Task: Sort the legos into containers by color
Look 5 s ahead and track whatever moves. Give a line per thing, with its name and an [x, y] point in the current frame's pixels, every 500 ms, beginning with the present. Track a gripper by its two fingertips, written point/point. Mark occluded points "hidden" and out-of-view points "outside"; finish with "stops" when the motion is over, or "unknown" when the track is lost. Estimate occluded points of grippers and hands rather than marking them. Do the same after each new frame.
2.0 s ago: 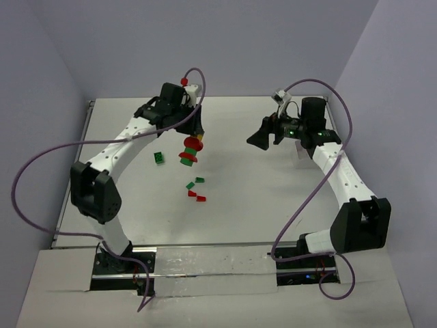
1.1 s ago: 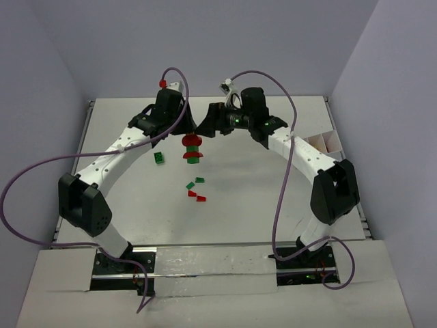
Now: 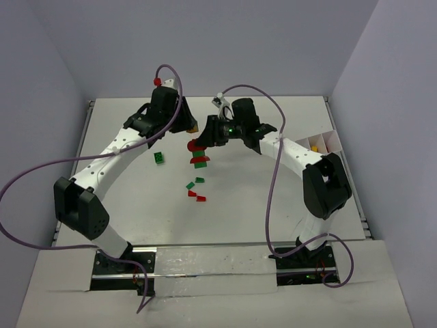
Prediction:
yellow and green lego stack: [192, 128] [179, 144] [180, 176] [185, 176] stops
red oval lego: [197, 146] [202, 154] [217, 134] [216, 131] [213, 131] [210, 133] [213, 133] [226, 133] [268, 133] [324, 131] [331, 133]
green square lego: [199, 154] [204, 163] [217, 143] [215, 139] [213, 139] [210, 142] [211, 146] [201, 165] [196, 158] [195, 144] [195, 144]
red curved lego: [200, 160] [205, 168] [217, 149] [214, 146] [212, 146] [210, 148] [210, 152] [201, 171] [194, 163] [194, 150] [194, 150]
small green lego: [201, 165] [206, 173] [216, 154] [213, 151] [211, 152] [209, 155] [209, 159] [199, 176] [193, 168] [193, 155] [193, 155]
robot's left gripper: [187, 124]/[195, 122] [175, 148]/[183, 147] [175, 171]/[193, 171] [196, 152]/[202, 151] [201, 146]/[202, 143] [206, 149]/[208, 147] [206, 154]/[208, 154] [195, 169]/[200, 169] [188, 160]/[193, 161] [189, 149]/[195, 150] [188, 148]/[194, 149]
robot's right gripper: [194, 144]/[199, 143] [201, 152]/[205, 152] [216, 133]/[219, 134] [217, 128]/[218, 131] [214, 128]/[214, 130] [211, 131]/[211, 133] [216, 129]/[216, 131] [225, 132]/[227, 133] [289, 112]/[297, 111] [321, 132]/[330, 130] [329, 133]/[337, 131]

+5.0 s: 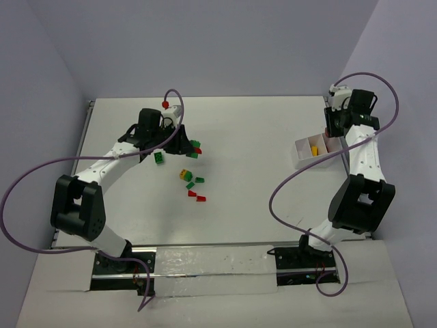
red oval lego: [331, 133] [332, 142] [333, 145] [332, 146] [331, 148] [330, 148] [330, 148] [330, 148] hidden hidden hidden
green square lego: [195, 144] [196, 144] [196, 143] [197, 143] [199, 142] [204, 146] [210, 150] [219, 150] [256, 125] [292, 134] [302, 143]
red curved lego: [194, 150] [195, 150] [195, 148] [196, 148] [197, 148] [203, 152] [209, 157] [212, 161] [211, 166] [208, 156] [207, 151]
small green lego: [193, 155] [193, 155] [193, 154] [194, 154] [196, 153] [201, 157] [207, 163] [209, 167] [208, 172] [206, 162] [205, 156]
robot's left gripper: [188, 149]/[194, 150] [189, 148]/[195, 149] [189, 148]/[195, 149] [189, 148]/[195, 149] [190, 148]/[196, 149] [202, 146]/[204, 147] [209, 157]/[211, 159] [209, 158]/[211, 160] [208, 164]/[209, 166] [203, 153]/[208, 155] [202, 148]/[207, 150]
robot's right gripper: [328, 131]/[337, 130] [329, 141]/[337, 139] [330, 143]/[338, 142] [329, 146]/[339, 144] [326, 141]/[337, 138] [267, 111]/[277, 106] [214, 145]/[216, 140] [212, 157]/[213, 155] [245, 125]/[248, 125] [292, 138]/[299, 135] [299, 142]/[307, 139]

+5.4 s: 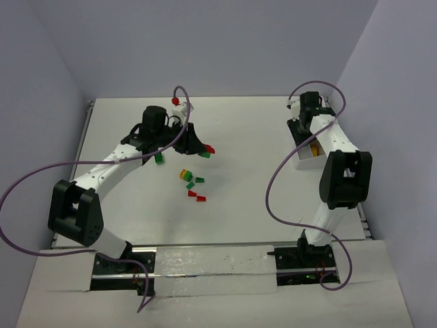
red curved lego: [206, 149] [204, 144] [196, 123] [196, 118] [197, 115] [197, 115] [196, 117] [195, 123] [192, 130] [191, 134] [192, 134]
small green lego: [204, 154] [202, 150] [197, 129] [197, 124] [197, 121] [197, 121] [217, 125] [267, 130] [301, 141] [304, 146] [303, 152]
robot's left gripper: [201, 147]/[206, 149] [197, 142]/[202, 142] [191, 124]/[192, 121] [193, 119]/[192, 116] [193, 117]/[192, 115] [194, 119]/[193, 116] [193, 118]/[192, 115] [179, 111]/[180, 107] [186, 131]/[192, 130] stops
robot's right gripper: [299, 145]/[307, 142] [288, 137]/[301, 133] [220, 128]/[227, 126] [200, 127]/[205, 129] [196, 126]/[201, 127] [195, 123]/[199, 124] [195, 125]/[197, 126] [228, 133]/[232, 132] [300, 146]/[308, 143] [304, 150]/[311, 147] [302, 153]/[312, 149]

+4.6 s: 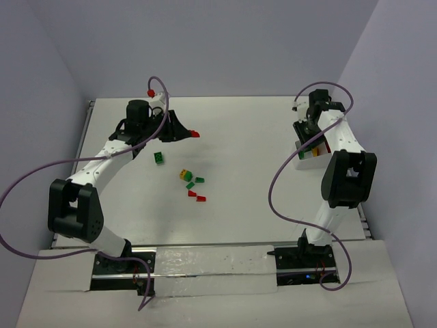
red curved lego: [191, 134] [192, 134] [201, 144] [214, 152] [212, 143] [211, 139] [209, 137] [225, 132] [283, 121] [329, 136] [331, 133]
robot's left gripper: [185, 134]/[191, 134] [186, 134]/[191, 133] [195, 142]/[199, 144] [211, 148]/[212, 152] [208, 141]/[208, 142] [207, 138]/[207, 138] [206, 137]/[206, 137] [204, 139]/[206, 138] [181, 133]/[196, 136] [177, 136]/[193, 140] [176, 135]/[192, 139]
robot's right gripper: [304, 150]/[312, 147] [300, 154]/[312, 149] [272, 123]/[284, 121] [228, 146]/[233, 142] [224, 146]/[226, 139] [215, 136]/[217, 135] [211, 139]/[212, 139] [216, 140]/[217, 140] [283, 127]/[290, 123] [329, 138]/[337, 135] [329, 134]/[337, 131]

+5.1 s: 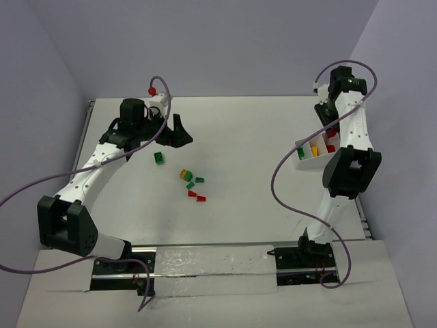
red curved lego: [332, 133] [332, 133] [330, 135] [328, 141] [328, 141] hidden hidden hidden hidden hidden [328, 141]
robot's left gripper: [176, 134]/[192, 139] [176, 134]/[192, 138] [176, 135]/[192, 139] [175, 134]/[192, 138] [169, 137]/[186, 141] [147, 149]/[164, 151] [148, 153]/[163, 153] [157, 157]/[165, 157] [177, 147]/[183, 147] [181, 124]/[185, 120] [186, 120]/[189, 114]
robot's right gripper: [329, 135]/[337, 131] [328, 135]/[336, 132] [327, 135]/[335, 132] [325, 135]/[340, 130] [315, 124]/[332, 118] [270, 135]/[287, 127] [265, 141]/[281, 134] [264, 140]/[280, 134] [241, 137]/[253, 133] [204, 127]/[219, 119] [182, 124]/[199, 114]

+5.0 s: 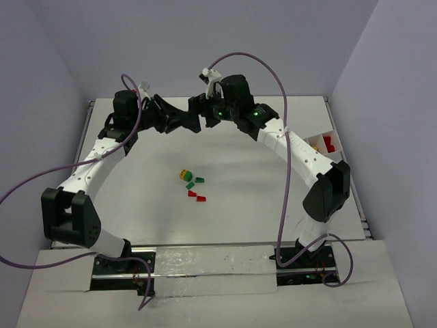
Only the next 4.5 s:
green rectangular lego: hidden hidden [195, 113] [248, 127] [295, 142] [304, 143] [305, 142] [302, 151] [303, 155] [303, 155]
robot's left gripper: [186, 120]/[189, 114] [190, 117]/[192, 110] [186, 125]/[191, 107] [159, 121]/[176, 114] [165, 131]/[182, 130] [166, 132]/[183, 131] [166, 132]/[183, 131] [165, 132]/[183, 131] [168, 157]/[179, 165] [182, 161]/[180, 177]
robot's right gripper: [183, 124]/[199, 115] [187, 119]/[195, 115] [193, 119]/[200, 115] [270, 129]/[277, 125] [301, 150]/[307, 147] [301, 146]/[307, 143] [302, 147]/[309, 144] [299, 141]/[310, 136] [278, 129]/[290, 124] [270, 139]/[281, 135]

